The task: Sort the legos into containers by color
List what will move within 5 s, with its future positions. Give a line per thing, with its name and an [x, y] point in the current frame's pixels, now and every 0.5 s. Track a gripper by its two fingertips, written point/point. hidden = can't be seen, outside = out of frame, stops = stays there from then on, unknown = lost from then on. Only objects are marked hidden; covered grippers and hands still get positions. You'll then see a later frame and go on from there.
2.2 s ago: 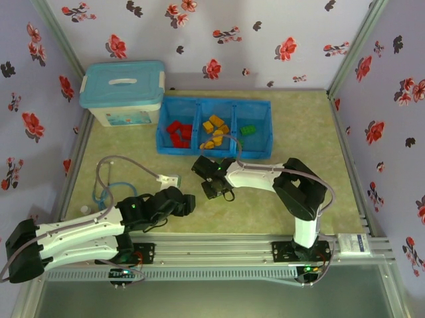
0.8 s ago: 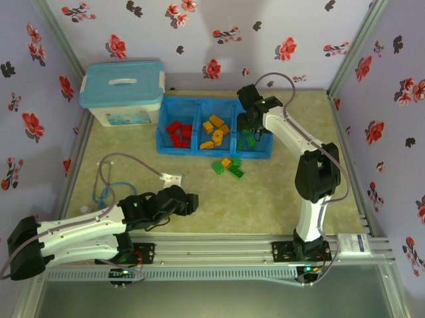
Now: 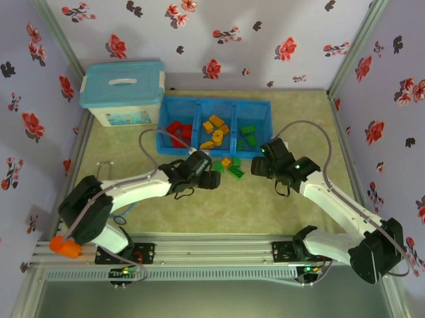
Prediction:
curved green lego brick: [218, 168] hidden hidden hidden hidden hidden [252, 147] hidden hidden hidden hidden
robot's left gripper: [198, 175]/[216, 178] [208, 169]/[225, 171] [211, 166]/[226, 169] [214, 167]/[224, 169] [225, 155]/[235, 159] [242, 138]/[253, 142] [240, 125]/[257, 130] [222, 131]/[241, 138] [186, 165]/[205, 169] [168, 184]/[186, 186] [164, 189]/[182, 191]
robot's right gripper: [258, 165]/[278, 168] [262, 171]/[281, 175] [263, 172]/[282, 176] [263, 174]/[283, 178] [269, 181]/[288, 187] [271, 185]/[289, 191] [270, 186]/[288, 192] [260, 185]/[279, 189] [243, 177]/[261, 176] [232, 174]/[248, 171] [230, 176]/[242, 173]

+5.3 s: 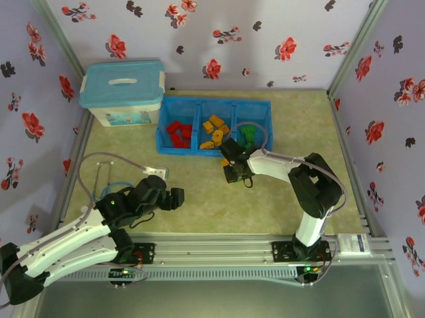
small yellow lego brick: [226, 162] [226, 162] [226, 162] [226, 162] [226, 162] [226, 162] hidden hidden hidden hidden [212, 143]
robot's left gripper: [163, 190]/[181, 192] [163, 190]/[181, 192] [164, 191]/[182, 193] [166, 193]/[183, 195] [183, 188]/[201, 192] [210, 171]/[226, 175] [217, 162]/[231, 166] [219, 161]/[230, 165] [224, 162]/[230, 164] [219, 152]/[226, 154] [208, 124]/[224, 128]
robot's right gripper: [231, 176]/[240, 174] [233, 176]/[238, 175] [249, 148]/[256, 148] [244, 132]/[261, 132] [251, 156]/[268, 156] [261, 171]/[277, 173] [262, 173]/[277, 175] [262, 175]/[277, 177] [263, 176]/[278, 178] [264, 175]/[278, 178] [263, 180]/[278, 182]

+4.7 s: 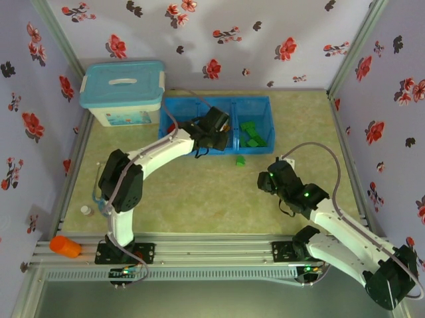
small green lego brick: [240, 160] [240, 160] [240, 160] hidden hidden hidden hidden [243, 127] stops
robot's left gripper: [216, 139]/[222, 141] [202, 131]/[219, 136] [177, 167]/[194, 171] [159, 187]/[176, 189] [156, 190]/[173, 192] [155, 190]/[172, 192] [155, 189]/[172, 191] [150, 184]/[170, 187] [137, 169]/[163, 172] [128, 164]/[155, 167] [115, 170]/[140, 169]
robot's right gripper: [263, 177]/[278, 180] [262, 180]/[278, 183] [247, 174]/[264, 176] [234, 164]/[248, 165] [238, 162]/[242, 162] [247, 150]/[251, 150] [244, 119]/[263, 120] [255, 134]/[276, 136] [275, 141]/[301, 145] [293, 164]/[319, 171] [293, 172]/[319, 178]

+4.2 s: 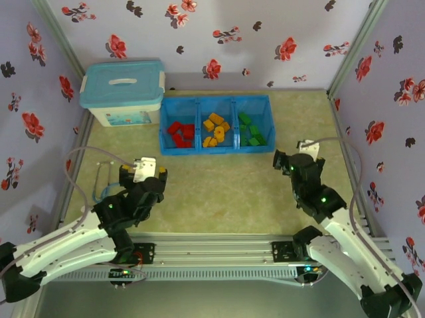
robot's left gripper: [131, 164]/[158, 167] [121, 164]/[148, 164] [115, 169]/[140, 168] [98, 177]/[124, 167] [100, 174]/[125, 164] [105, 163]/[129, 155] [102, 162]/[126, 153] [119, 154]/[143, 154] [110, 144]/[134, 141] [114, 147]/[137, 145] [114, 147]/[137, 145]
robot's right gripper: [283, 150]/[310, 156] [296, 166]/[322, 174] [296, 172]/[322, 179] [303, 168]/[327, 179] [312, 164]/[334, 178] [305, 158]/[327, 170] [307, 154]/[328, 167] [285, 151]/[308, 155] [295, 141]/[317, 148] stops

